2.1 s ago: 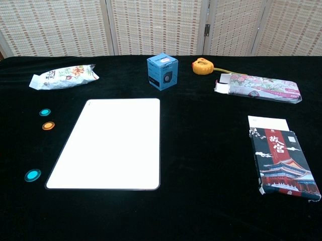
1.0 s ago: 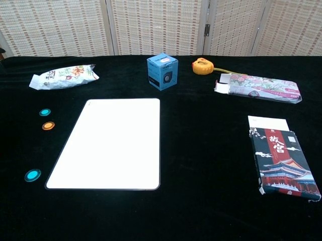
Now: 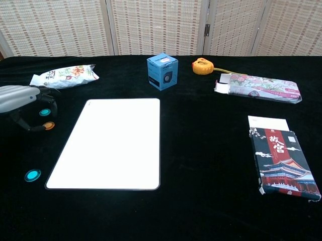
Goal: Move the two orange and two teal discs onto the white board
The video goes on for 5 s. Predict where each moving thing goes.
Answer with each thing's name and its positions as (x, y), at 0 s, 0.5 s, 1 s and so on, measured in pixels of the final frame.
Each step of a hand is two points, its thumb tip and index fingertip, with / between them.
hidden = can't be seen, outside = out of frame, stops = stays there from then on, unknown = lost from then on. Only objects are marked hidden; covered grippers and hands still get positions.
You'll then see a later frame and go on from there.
orange disc: (48, 126) (48, 126) (48, 125) (53, 122) (72, 112) (93, 110) (96, 115) stops
robot hand: (44, 128)/(54, 115) (41, 131)/(52, 119) (43, 131)/(53, 120) (48, 128)/(57, 117) (67, 117)/(76, 106) (88, 115)/(97, 105) (70, 111)/(82, 97) (47, 113)/(57, 101) (44, 115)/(52, 104) (43, 117)/(50, 108) (43, 117)/(49, 108)

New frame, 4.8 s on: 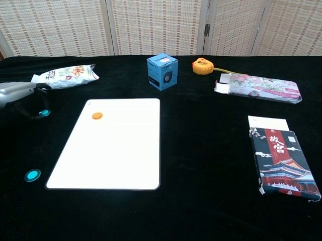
teal disc: (45, 112) (49, 111) (69, 121) (85, 131) (95, 138) stops
robot hand: (42, 117)/(48, 108) (45, 116)/(52, 107) (63, 127)/(73, 116) (79, 137)/(90, 126) (84, 140)/(101, 124) (42, 132)/(60, 114) (8, 145)/(21, 126) (0, 159)/(5, 140) (0, 162)/(0, 146) (0, 162)/(1, 149) (1, 158)/(2, 146)

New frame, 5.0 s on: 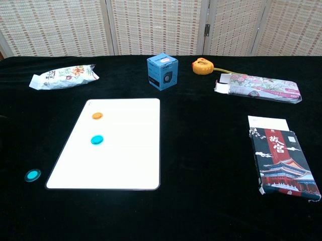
orange disc: hidden (18, 127) (81, 106) (109, 106) (114, 111) (114, 115) stops
robot hand: (0, 160)/(0, 148) (11, 134)/(25, 120) (77, 112)/(88, 102) (106, 112)/(116, 102) (111, 117)/(120, 108) (110, 118)/(122, 107) (92, 112)/(105, 101) (48, 125)/(63, 112) (31, 158)/(49, 144) (30, 180)/(49, 164) (25, 185)/(45, 168)

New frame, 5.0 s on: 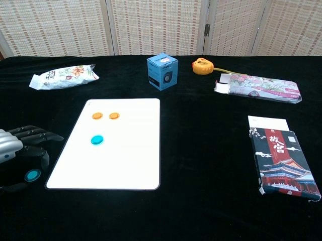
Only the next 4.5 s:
teal disc: (33, 175) (33, 175) (30, 172) (69, 142) (104, 135) (118, 135) (114, 142) stops
robot hand: (25, 185)/(45, 168) (26, 183)/(42, 168) (23, 180)/(39, 166) (63, 150)/(77, 138) (99, 142)/(112, 132) (113, 142)/(125, 133) (108, 146)/(120, 137) (105, 132)/(130, 99) outside outside

